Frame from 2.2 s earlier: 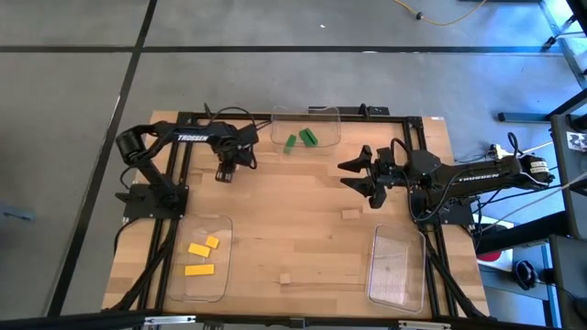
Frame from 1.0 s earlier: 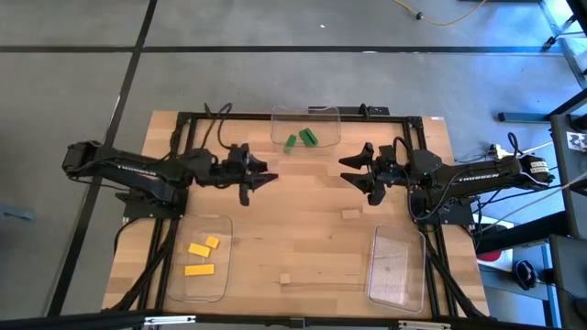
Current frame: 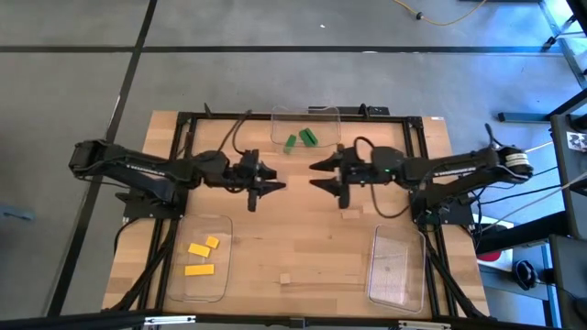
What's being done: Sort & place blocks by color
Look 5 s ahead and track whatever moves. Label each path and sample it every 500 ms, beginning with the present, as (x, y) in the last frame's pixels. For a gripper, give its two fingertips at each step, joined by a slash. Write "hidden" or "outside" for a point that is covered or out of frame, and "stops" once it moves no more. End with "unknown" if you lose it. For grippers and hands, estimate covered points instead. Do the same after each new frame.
long wooden block: (281, 180) (291, 179) (292, 179) (295, 179) (313, 177) (335, 175) (341, 177) hidden hidden hidden (389, 260)
robot's left gripper: (285, 177)/(285, 184) (294, 179)/(294, 186) (295, 178)/(295, 185) (295, 178)/(295, 185) (274, 160)/(275, 173) (265, 154)/(265, 167) stops
robot's right gripper: (310, 181)/(310, 168) (293, 184)/(294, 170) (292, 181)/(293, 170) (292, 182)/(291, 175) (317, 179)/(317, 171) (339, 172)/(338, 166) (338, 174)/(338, 168) (374, 248)/(373, 243) (387, 260)/(391, 255) (386, 263)/(392, 253) (372, 253)/(375, 241)

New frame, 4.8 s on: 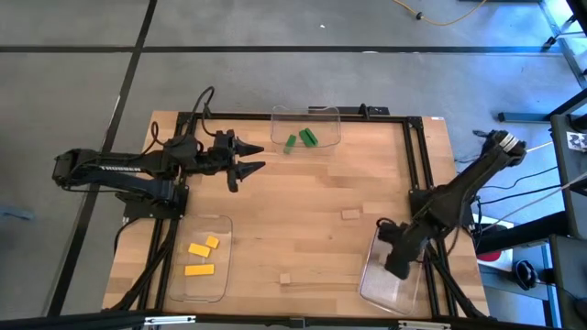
robot's right gripper: (387, 269)/(391, 257) (348, 208)/(352, 197) (330, 172)/(332, 161) (330, 174)/(332, 163) (330, 174)/(332, 162) (330, 174)/(332, 162) (330, 174)/(332, 162) (330, 174)/(332, 162) (330, 175)/(332, 162) (331, 178)/(335, 168) (340, 213)/(342, 199)

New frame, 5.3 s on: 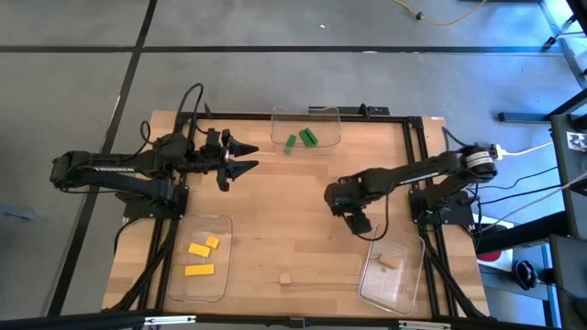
medium wooden block: hidden hidden hidden (332, 182) (324, 179) hidden hidden hidden hidden (384, 267) (384, 267)
robot's left gripper: (258, 149)/(259, 161) (258, 148)/(259, 160) (258, 146)/(259, 159) (266, 156)/(266, 170) (275, 159)/(276, 173) (274, 157)/(274, 171) (274, 155)/(274, 169) stops
robot's right gripper: (349, 219)/(345, 205) (352, 222)/(349, 209) (349, 213)/(350, 206) (326, 181)/(328, 176) (320, 184)/(321, 178) (380, 262)/(380, 255) (387, 283)/(389, 276) (383, 271)/(386, 264) (381, 277)/(389, 260) (377, 268)/(381, 251) (347, 200)/(355, 185)

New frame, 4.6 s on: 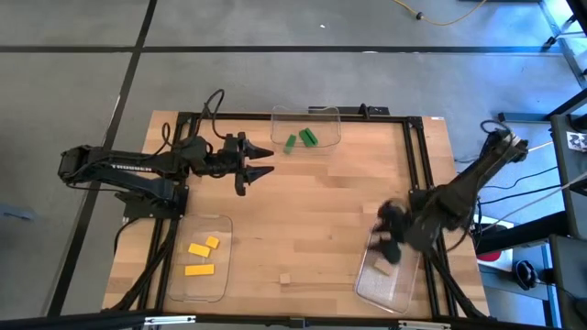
robot's left gripper: (274, 154)/(274, 167) (271, 152)/(270, 165) (267, 151)/(266, 164) (268, 153)/(267, 165) (268, 153)/(267, 165) (268, 153)/(267, 165) (268, 153)/(267, 165) (270, 161)/(268, 173) (284, 218)/(281, 234) (291, 269)/(292, 285) (286, 267)/(286, 283)
robot's right gripper: (367, 250)/(372, 235) (342, 199)/(349, 184) (331, 188)/(334, 172) (331, 189)/(334, 171) (331, 189)/(334, 171) (331, 189)/(334, 171) (331, 189)/(334, 171) (331, 189)/(334, 171) (331, 184)/(336, 165) stops

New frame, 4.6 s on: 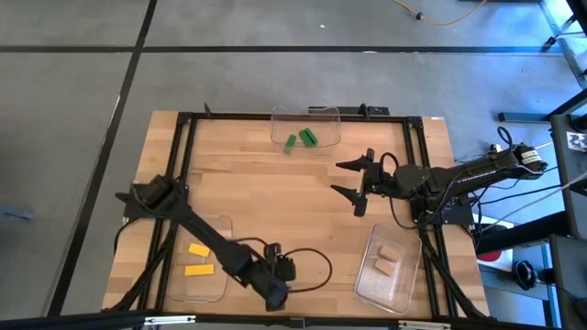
small wooden cube: hidden hidden hidden hidden hidden (280, 196) (288, 189) (304, 185) (310, 181) stops
robot's left gripper: (289, 270)/(291, 287) (286, 267)/(287, 282) (287, 267)/(287, 282) (288, 269)/(288, 277) (278, 226)/(280, 234) (281, 194)/(284, 201) (291, 187)/(292, 195) (306, 182)/(308, 190) (313, 176)/(315, 184) stops
robot's right gripper: (331, 186)/(336, 165) (331, 186)/(336, 166) (331, 187)/(336, 166) (331, 187)/(336, 166) (331, 187)/(336, 167) (331, 187)/(336, 168) (328, 190)/(333, 177) (314, 191)/(309, 190) (316, 175)/(309, 179) (312, 176)/(307, 179) (311, 176)/(308, 179)

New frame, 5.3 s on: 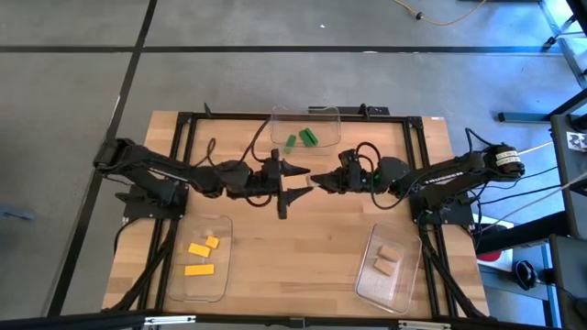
small wooden cube: (312, 181) (326, 180) (330, 186) (329, 184) hidden hidden hidden hidden hidden (376, 277) (376, 277)
robot's left gripper: (311, 170)/(315, 186) (279, 168)/(281, 182) (260, 164)/(259, 174) stops
robot's right gripper: (311, 179)/(308, 181) (326, 182)/(324, 179) (328, 193)/(327, 184) (330, 191)/(330, 182) (388, 250)/(386, 242) (381, 279)/(381, 271) (376, 277)/(377, 267) (373, 282)/(376, 267) (400, 266)/(401, 250) (356, 214)/(360, 205) (345, 182)/(345, 173)

